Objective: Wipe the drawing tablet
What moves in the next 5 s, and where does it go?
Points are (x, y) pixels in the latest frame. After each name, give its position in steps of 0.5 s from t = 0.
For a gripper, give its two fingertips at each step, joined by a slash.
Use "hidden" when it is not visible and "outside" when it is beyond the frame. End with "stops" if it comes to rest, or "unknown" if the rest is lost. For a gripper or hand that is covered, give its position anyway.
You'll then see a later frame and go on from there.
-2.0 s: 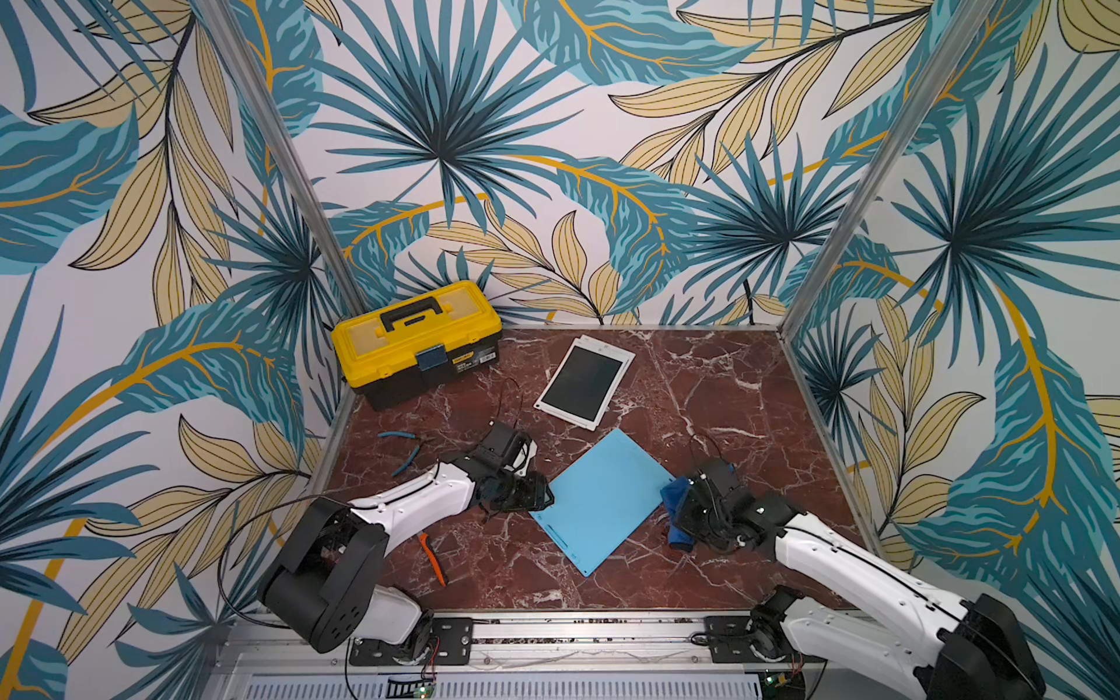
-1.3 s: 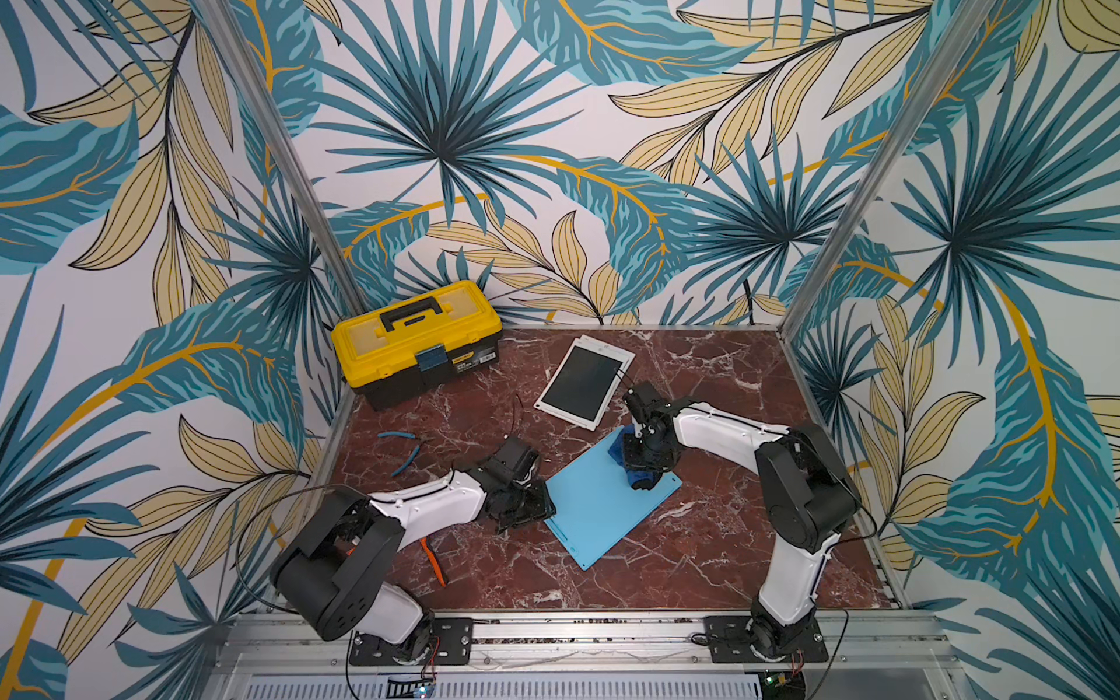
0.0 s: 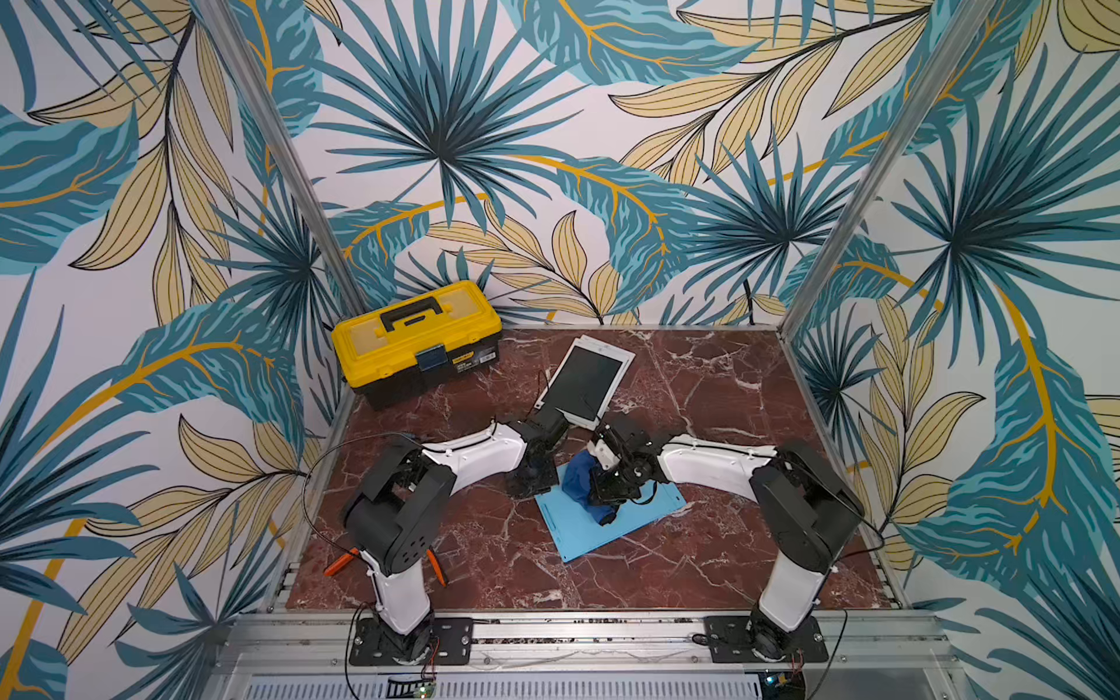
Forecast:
dark blue cloth: (588, 485) (641, 488) (622, 477) (604, 466) (641, 483) (573, 521) (570, 531) (640, 528) (645, 491) (606, 476) (555, 527)
robot's right gripper: (594, 502)/(596, 501) (638, 504)/(641, 505) (555, 536)/(557, 537) (580, 482)/(581, 483) (637, 497)/(639, 498) (586, 545)/(588, 546) (553, 548)/(555, 549) (649, 548)/(651, 549) (641, 496)/(643, 497) (597, 480)/(599, 480) (558, 544)/(560, 544)

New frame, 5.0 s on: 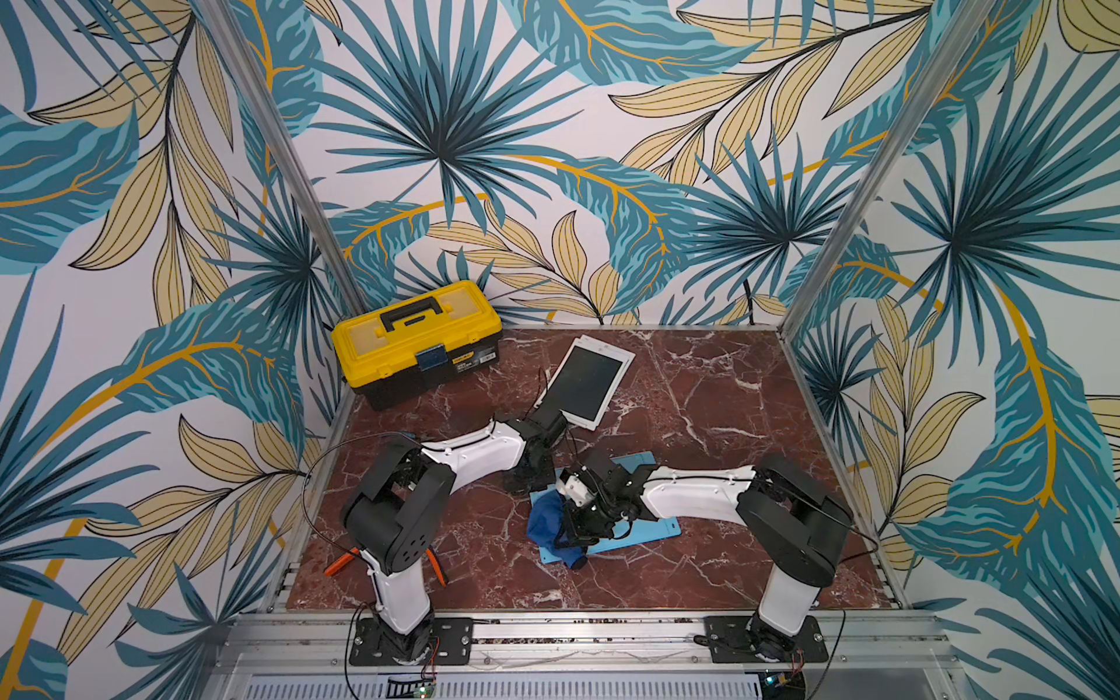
dark blue cloth: (555, 527) (613, 521) (696, 505) (733, 546) stops
robot's left gripper: (530, 490)/(537, 488) (530, 490)/(537, 488) (529, 490)/(536, 489) (525, 495)/(533, 494) (511, 478)/(523, 475) (507, 508)/(525, 501) (523, 528)/(540, 515) (535, 526)/(553, 510) (537, 525)/(554, 509) (539, 527)/(555, 511) (545, 507)/(546, 506)
robot's right gripper: (558, 544)/(560, 544) (614, 538)/(616, 539) (693, 518)/(696, 519) (727, 524)/(768, 544) (709, 478)/(754, 492) (656, 445)/(699, 449) (625, 489)/(660, 497) (634, 487)/(667, 497) (641, 489)/(675, 501) (624, 455)/(640, 465) (623, 472)/(636, 484)

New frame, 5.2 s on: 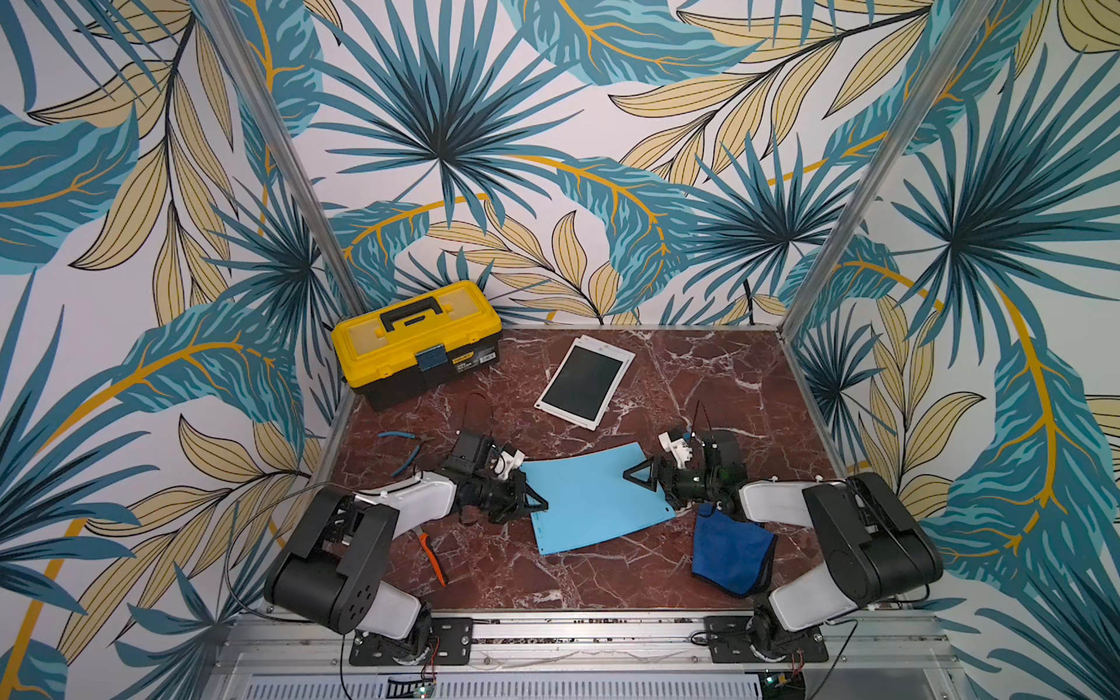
light blue drawing tablet: (597, 497) (619, 433) (643, 390) (667, 403) (677, 413) stops
robot's left gripper: (546, 507)/(547, 506) (552, 425)/(553, 425) (631, 416)/(632, 418) (651, 397)/(651, 398) (670, 435)/(666, 444) (669, 420)/(659, 455) (618, 387)/(646, 432) (432, 391)/(477, 391) (403, 410)/(448, 403) (407, 425)/(452, 423) (421, 416)/(463, 416)
robot's right gripper: (625, 476)/(640, 489) (668, 444)/(701, 455) (727, 440)/(769, 457) (750, 447)/(793, 466) (755, 448)/(799, 468) (752, 450)/(796, 470) (748, 435)/(796, 455) (717, 429)/(763, 436) (720, 421)/(764, 430) (712, 411)/(756, 417) (710, 414)/(753, 419)

